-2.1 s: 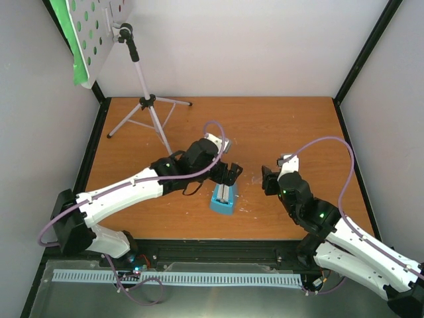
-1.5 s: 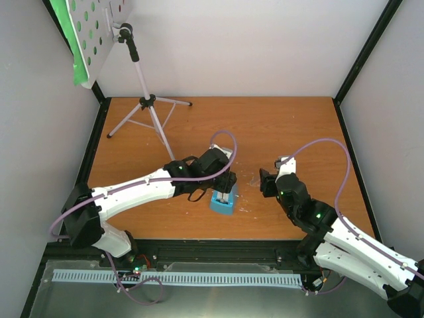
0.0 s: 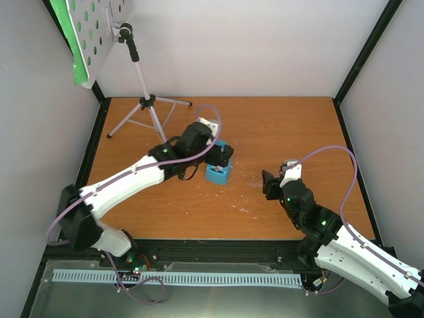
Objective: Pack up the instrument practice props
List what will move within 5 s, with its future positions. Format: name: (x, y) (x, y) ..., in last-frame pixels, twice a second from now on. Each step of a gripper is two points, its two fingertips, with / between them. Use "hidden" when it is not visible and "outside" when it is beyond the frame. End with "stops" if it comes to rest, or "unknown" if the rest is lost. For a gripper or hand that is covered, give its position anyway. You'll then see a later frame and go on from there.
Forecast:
blue metronome: (219, 163) (219, 163) (219, 163) (219, 163) (228, 164) (229, 164) (229, 164) (228, 164) (228, 164) stops
clear plastic metronome cover: (260, 180) (256, 182) (257, 182) (257, 182) (258, 183) (249, 184) (239, 178) (232, 171) (231, 165) (230, 163) (230, 161)
robot's left gripper: (208, 143)/(232, 150) (194, 163)/(209, 166) (201, 163)/(212, 168) (205, 168)/(214, 172) (221, 185)/(226, 192) (214, 161)/(222, 167) (187, 118)/(203, 129) (177, 124)/(196, 135) stops
robot's right gripper: (265, 171)/(280, 170) (260, 173)/(275, 172) (262, 172)/(276, 172) (262, 172)/(276, 172) (262, 174)/(276, 174) (251, 174)/(265, 170) (239, 166)/(252, 161) (228, 167)/(242, 161) (224, 162)/(238, 156) stops

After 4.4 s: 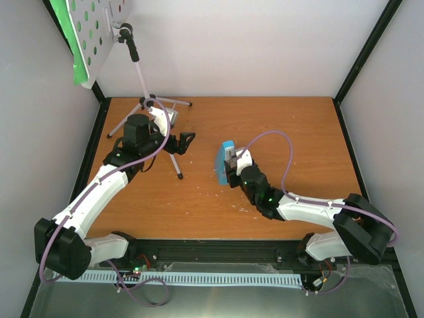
blue metronome: (227, 164) (226, 162) (226, 161) (225, 161) (225, 160) (225, 159) (224, 158) stops
clear plastic metronome cover: (231, 164) (230, 162) (230, 161) (229, 160) (229, 159) (229, 158) (228, 156) (227, 153) stops
robot's right gripper: (226, 161)/(240, 156) (224, 160)/(238, 155) (224, 159)/(238, 154) (225, 159)/(238, 153) (222, 156)/(236, 151) (221, 154)/(235, 149) (221, 152)/(235, 147) (220, 150)/(234, 144) (218, 159)/(236, 150) (216, 161)/(236, 149) (228, 160)/(245, 150)

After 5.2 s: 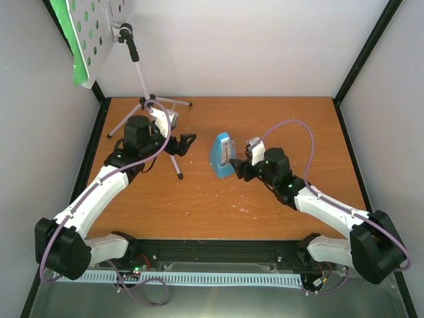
robot's left gripper: (175, 125)/(195, 136) (175, 125)/(195, 136) (175, 125)/(195, 136) (177, 125)/(196, 137) (187, 130)/(202, 144) (201, 123)/(214, 136) (216, 129)/(227, 143) (222, 132)/(232, 147) (224, 134)/(232, 146) (225, 135)/(231, 145) (224, 136)/(233, 149)
robot's right gripper: (231, 160)/(245, 153) (228, 152)/(241, 146) (227, 147)/(239, 142) (227, 145)/(240, 141) (228, 143)/(242, 138) (235, 145)/(254, 139) (242, 150)/(262, 142) (242, 152)/(262, 145) (243, 155)/(263, 148) stops

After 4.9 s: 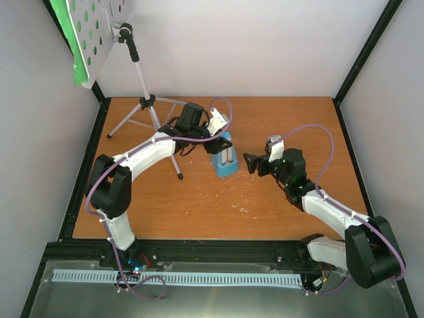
blue metronome: (225, 156) (227, 157) (227, 163) (231, 170) (233, 172) (232, 172) (232, 171) (231, 171) (231, 171) (232, 170) (241, 162)
clear plastic metronome cover: (227, 152) (229, 153) (229, 158) (234, 166) (236, 168) (236, 168) (235, 167) (233, 167) (233, 167) (236, 166) (245, 158)
robot's left gripper: (225, 135)/(232, 146) (225, 140)/(231, 149) (223, 144)/(230, 153) (227, 158)/(238, 175) (203, 131)/(216, 146) (231, 140)/(242, 156) (234, 150)/(242, 162) (231, 150)/(241, 164) (193, 128)/(207, 138) (153, 130)/(170, 134) (142, 127)/(162, 129)
robot's right gripper: (245, 154)/(265, 148) (245, 154)/(266, 148) (244, 155)/(264, 149) (244, 158)/(264, 152) (243, 161)/(262, 153) (257, 147)/(282, 143) (269, 147)/(295, 146) (264, 145)/(291, 143) (236, 140)/(257, 131) (223, 157)/(241, 146) (236, 145)/(251, 141)

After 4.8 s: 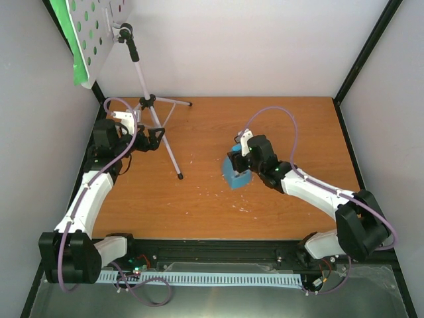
blue metronome: (237, 168) (249, 151) (256, 142) stops
clear plastic metronome cover: (241, 163) (253, 147) (259, 138) stops
white tripod music stand: (126, 70) (126, 70) (126, 70) (126, 70) (127, 70) (128, 80) (158, 92) (176, 93) (179, 93) stops
green music sheet: (72, 36) (72, 36) (72, 36) (72, 36) (73, 37) (68, 43) (126, 54) (161, 54) (166, 53) stops
robot's left gripper: (144, 127)/(164, 130) (140, 126)/(161, 128) (148, 133)/(160, 130) (157, 133)/(163, 129) (162, 125)/(164, 124) (161, 135)/(163, 135) (188, 149)/(190, 149) (195, 147)/(209, 144) (149, 140)/(166, 137) (159, 127)/(172, 135) (168, 134)/(177, 142)
robot's right gripper: (229, 154)/(243, 147) (249, 128)/(266, 128) (250, 119)/(275, 116) (251, 124)/(273, 120) (236, 118)/(254, 114) (239, 127)/(258, 121) (240, 136)/(259, 129) (242, 137)/(260, 129) (239, 142)/(256, 131) (240, 146)/(256, 133) (240, 146)/(257, 133)

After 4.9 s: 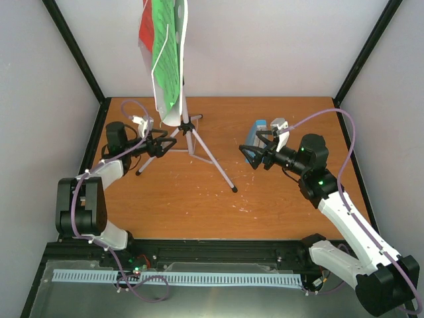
white tripod music stand: (179, 93) (190, 93) (196, 93) (173, 85) (167, 77) (180, 74) stops
green music sheet: (166, 53) (186, 56) (204, 56) (198, 44) (202, 32) (220, 28) stops
red music sheet: (148, 25) (155, 27) (157, 29) (125, 31) (115, 35) (131, 36) stops
robot's left gripper: (167, 133)/(176, 140) (186, 143)/(194, 152) (193, 140)/(195, 143) (174, 138)/(176, 139) (177, 133)/(179, 133) (185, 132)/(202, 130) (182, 130)/(193, 138) (190, 102)/(194, 115) (191, 78)/(196, 90) (193, 73)/(199, 84) (194, 39)/(201, 50)
robot's right gripper: (240, 146)/(257, 133) (241, 147)/(258, 134) (242, 148)/(259, 135) (242, 148)/(259, 136) (248, 145)/(268, 135) (257, 128)/(281, 122) (275, 71)/(290, 70) (263, 37)/(270, 38) (249, 42)/(253, 43) (252, 43)/(256, 43) (248, 45)/(250, 45)

